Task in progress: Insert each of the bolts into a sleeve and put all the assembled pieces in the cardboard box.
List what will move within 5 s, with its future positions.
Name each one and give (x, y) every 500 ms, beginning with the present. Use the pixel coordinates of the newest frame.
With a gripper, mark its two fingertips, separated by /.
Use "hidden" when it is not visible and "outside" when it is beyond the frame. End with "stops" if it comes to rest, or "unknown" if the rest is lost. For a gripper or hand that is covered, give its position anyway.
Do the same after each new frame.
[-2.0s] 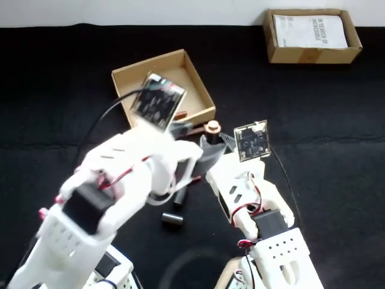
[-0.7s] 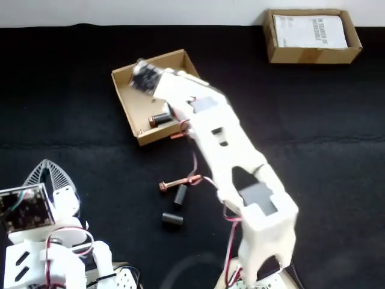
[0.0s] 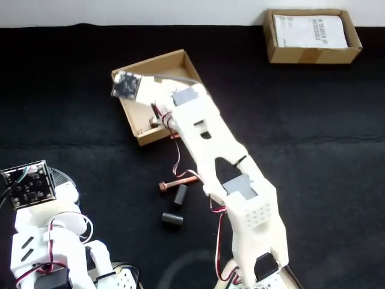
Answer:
left gripper: (45, 169)/(49, 169) (54, 175)/(58, 175) (64, 182)/(67, 182) (71, 191)/(75, 191) (75, 193)/(78, 193) (77, 194)/(81, 194) (77, 194)/(81, 194) (77, 194)/(81, 194) (77, 189)/(83, 188) (84, 167)/(99, 164) (120, 157)/(138, 161)
right gripper: (162, 103)/(166, 87) (168, 103)/(176, 90) (180, 140)/(194, 134) (188, 176)/(204, 175) (179, 186)/(197, 186) (173, 192)/(191, 193) (171, 193)/(189, 193) (174, 195)/(187, 195) (176, 186)/(186, 187) (197, 162)/(208, 162) (246, 151)/(257, 154)

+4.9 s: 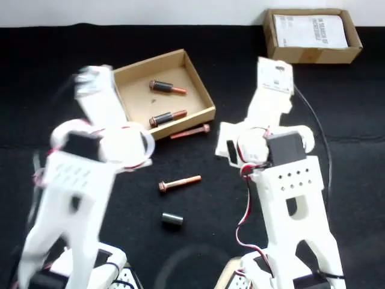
shallow cardboard box: (164, 96) (164, 96) (164, 96) (164, 96) (164, 96) (164, 96) (164, 96) (164, 96) (163, 95) (160, 88) (158, 83)
copper bolt: (180, 182) (180, 182) (184, 168) (188, 153) (192, 148) (192, 149) (192, 145) (192, 141) (192, 136) (190, 126) (189, 117)
copper bolt: (191, 132) (191, 132) (191, 132) (191, 132) (191, 131) (191, 131) (191, 131) (191, 131) (190, 129) (188, 120) (186, 113)
left gripper: (115, 151)/(134, 152) (140, 182)/(155, 193) (150, 167)/(167, 175) (161, 152)/(179, 157) (168, 136)/(183, 142) (172, 134)/(200, 141) (171, 136)/(203, 143) (170, 140)/(200, 147) (168, 140)/(196, 148) (166, 129)/(186, 135) (165, 120)/(177, 125)
right gripper: (242, 148)/(253, 151) (262, 162)/(274, 166) (266, 161)/(278, 165) (270, 160)/(282, 164) (268, 161)/(280, 165) (268, 161)/(279, 165) stops

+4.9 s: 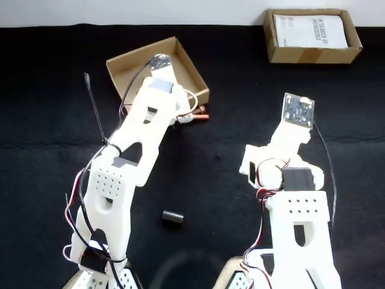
copper bolt: (189, 117) (189, 117) (195, 123) (193, 125) (191, 125) (190, 125) (188, 120) (169, 96) (142, 61) (126, 39) (153, 69)
black sleeve: hidden hidden hidden hidden hidden hidden hidden hidden hidden (232, 136) (218, 146)
left gripper: (164, 120)/(177, 125) (167, 120)/(177, 124) (185, 110)/(197, 111) (183, 114)/(213, 118) (182, 116)/(211, 119) (181, 115)/(197, 116) (181, 110)/(190, 110) (163, 87)/(175, 87) (134, 55)/(152, 54) (116, 35)/(138, 34) (145, 65)/(163, 66)
right gripper: (266, 162)/(277, 166) (265, 164)/(276, 167) (265, 164)/(276, 167) (264, 164)/(276, 167) (264, 164)/(276, 167) (264, 164)/(276, 167) (263, 165)/(275, 168) (253, 157)/(266, 159) (237, 142)/(253, 142) (222, 133)/(240, 131) (209, 144)/(226, 141)

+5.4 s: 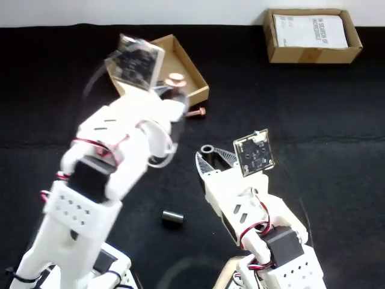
copper bolt: (174, 94) (210, 110) (213, 115) (209, 121) (208, 121) (211, 129) (211, 151) hidden hidden hidden hidden
left gripper: (168, 88)/(183, 92) (205, 102)/(220, 107) (208, 106)/(223, 110) (203, 113)/(218, 116) (200, 114)/(216, 117) (205, 123)/(220, 126) (191, 139)/(222, 151) (147, 153)/(167, 159) (104, 166)/(113, 168) (79, 173)/(82, 173) (82, 175)/(85, 174)
right gripper: (198, 152)/(214, 149) (199, 153)/(215, 149) (200, 153)/(217, 149) (200, 153)/(216, 149) (199, 153)/(215, 149) (202, 151)/(220, 147) (202, 151)/(220, 147) (189, 131)/(202, 125) (176, 111)/(184, 103) (165, 109)/(167, 98) (157, 108)/(156, 96)

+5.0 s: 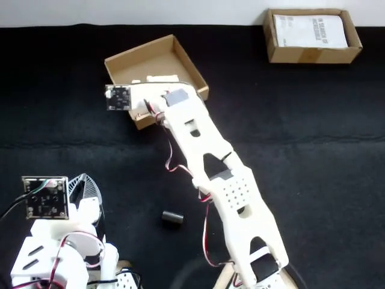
black sleeve: (173, 217) (173, 217) (173, 217) (173, 217) (173, 217) hidden hidden hidden hidden hidden (265, 128)
left gripper: (82, 175)/(85, 174) (87, 177)/(90, 176) (89, 179)/(93, 178) (84, 181)/(88, 180) (76, 183)/(80, 182) (74, 184)/(78, 183) (70, 185)/(74, 185) (62, 187)/(66, 187) (62, 187)/(66, 187) (61, 174)/(66, 173) (63, 152)/(70, 151)
right gripper: (157, 108)/(156, 96) (151, 98)/(153, 83) (165, 99)/(177, 88) (174, 160)/(188, 149) (170, 219)/(178, 203) (170, 224)/(177, 207) (170, 225)/(176, 208) (170, 221)/(175, 208) (166, 199)/(172, 190) (177, 147)/(188, 139) (225, 127)/(245, 121)

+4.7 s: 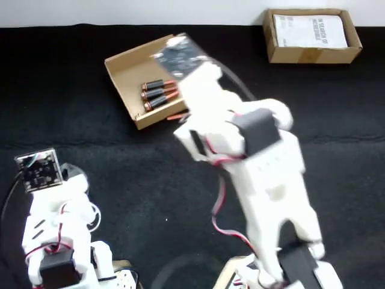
copper bolt: (186, 114) (186, 114) (186, 114) hidden hidden hidden hidden hidden hidden hidden (90, 134)
black sleeve: hidden (265, 128) (324, 178) hidden hidden hidden hidden hidden hidden hidden (216, 155)
left gripper: (61, 165)/(66, 164) (65, 143)/(72, 143) (148, 128)/(156, 132) (160, 121)/(168, 129) (173, 113)/(179, 126) (182, 105)/(187, 120) (180, 95)/(185, 107) (178, 84)/(182, 94) (170, 79)/(174, 87) (136, 93)/(147, 104) (102, 108)/(120, 122)
right gripper: (186, 120)/(201, 113) (251, 132)/(275, 126) (309, 175)/(333, 180) (318, 188)/(339, 194) (328, 201)/(346, 208) (336, 209)/(351, 217) (337, 200)/(352, 208) (337, 191)/(353, 200) (328, 181)/(344, 190) (277, 171)/(294, 173) (227, 160)/(244, 156)

